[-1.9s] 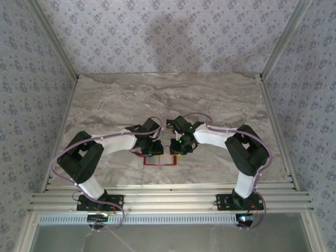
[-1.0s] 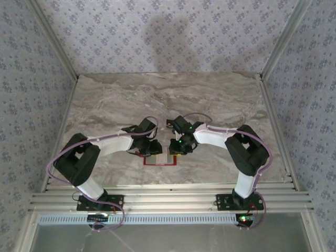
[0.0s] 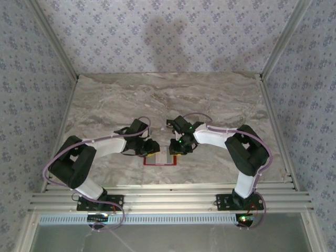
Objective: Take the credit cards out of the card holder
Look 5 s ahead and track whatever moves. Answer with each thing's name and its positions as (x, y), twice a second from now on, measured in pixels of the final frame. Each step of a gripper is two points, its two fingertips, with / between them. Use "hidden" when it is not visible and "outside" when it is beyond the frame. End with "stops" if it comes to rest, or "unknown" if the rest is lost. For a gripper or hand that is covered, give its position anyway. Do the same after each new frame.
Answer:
pale pink credit card: (161, 155) (162, 155) (163, 155) (163, 155) (162, 155) (163, 155) (163, 155) (162, 155) (161, 155) (156, 153) (153, 147)
robot's left gripper: (154, 153)/(159, 151) (157, 153)/(161, 151) (159, 153)/(161, 152) (158, 152)/(159, 151) (158, 152)/(159, 152) (159, 152)/(160, 152) (159, 152)/(160, 152) (159, 152)/(160, 151) (157, 152)/(158, 152) (154, 150)/(154, 150) (151, 143)/(151, 143)
robot's right gripper: (172, 154)/(175, 154) (172, 154)/(176, 154) (172, 154)/(176, 154) (172, 154)/(176, 154) (169, 153)/(177, 154) (171, 154)/(178, 154) (172, 154)/(178, 154) (173, 154)/(176, 154) (172, 154)/(176, 154) (172, 154)/(177, 154) (177, 150)/(184, 150)

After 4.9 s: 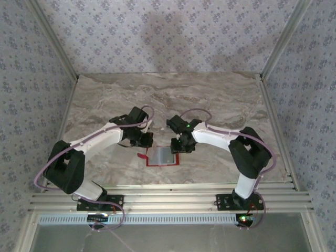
pale pink credit card: (152, 150) (155, 135) (164, 126) (168, 124) (172, 122) (174, 120) (172, 122) (170, 123) stops
robot's left gripper: (151, 145)/(151, 145) (155, 131)/(155, 131) (166, 123)/(166, 124) (175, 112)/(175, 112) (177, 114)/(177, 114) (176, 119)/(176, 119) (171, 123)/(170, 124) (172, 118)/(171, 122) (173, 113)/(173, 117) (165, 115)/(169, 118) (157, 129)/(162, 129)
robot's right gripper: (175, 152)/(182, 152) (184, 146)/(191, 147) (190, 147)/(197, 148) (198, 149)/(205, 150) (201, 149)/(208, 150) (201, 149)/(208, 150) (201, 149)/(207, 151) (201, 149)/(207, 150) (198, 149)/(205, 150) (187, 148)/(192, 149) (178, 150)/(179, 150)

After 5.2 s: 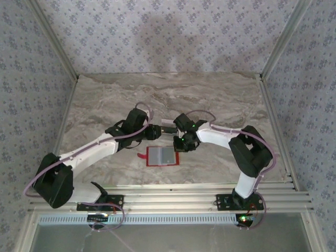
robot's left gripper: (154, 130)/(160, 130) (158, 138)/(162, 137) (168, 151)/(171, 149) (171, 154)/(173, 153) (166, 155)/(168, 155) (158, 154)/(165, 155) (152, 153)/(158, 154) (147, 152)/(152, 153) (155, 152)/(159, 151) (164, 152)/(166, 152) (163, 154)/(167, 153)

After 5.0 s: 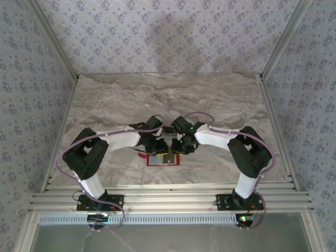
black credit card: (169, 155) (169, 155) (169, 155) (168, 155) (165, 155) (165, 155) (165, 155) (165, 155) (162, 155) (157, 153) (153, 148)
robot's left gripper: (163, 154)/(167, 153) (164, 154)/(167, 153) (165, 154)/(169, 153) (164, 154)/(168, 153) (160, 154)/(164, 153) (158, 153)/(163, 151) (160, 154)/(164, 152) (161, 153)/(163, 152) (157, 153)/(159, 152) (155, 150)/(155, 150) (152, 144)/(152, 144)

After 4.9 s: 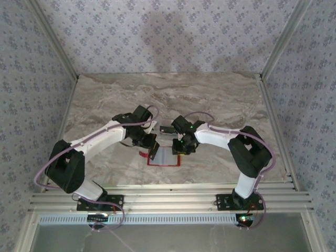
black credit card: (154, 151) (154, 139) (160, 132) (166, 127) (167, 127) stops
robot's left gripper: (153, 146)/(153, 146) (154, 134)/(154, 134) (162, 129)/(162, 129) (169, 124)/(169, 125) (170, 127)/(169, 127) (171, 129)/(171, 130) (170, 127)/(170, 130) (171, 120)/(171, 124) (166, 127)/(168, 130) (166, 132)/(168, 132) (165, 138)/(168, 138)
robot's right gripper: (175, 154)/(180, 154) (181, 149)/(185, 150) (186, 150)/(190, 151) (190, 152)/(194, 152) (191, 152)/(195, 153) (191, 152)/(195, 152) (191, 152)/(195, 152) (189, 150)/(193, 151) (186, 150)/(190, 151) (184, 151)/(188, 151) (179, 151)/(181, 152)

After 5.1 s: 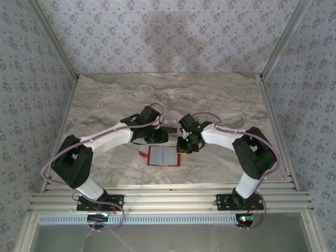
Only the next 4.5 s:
robot's left gripper: (165, 140)/(167, 140) (166, 144)/(168, 143) (171, 155)/(173, 154) (174, 156)/(176, 155) (171, 156)/(173, 155) (164, 155)/(170, 155) (156, 152)/(164, 153) (150, 154)/(157, 155) (152, 151)/(158, 151) (165, 152)/(168, 151)

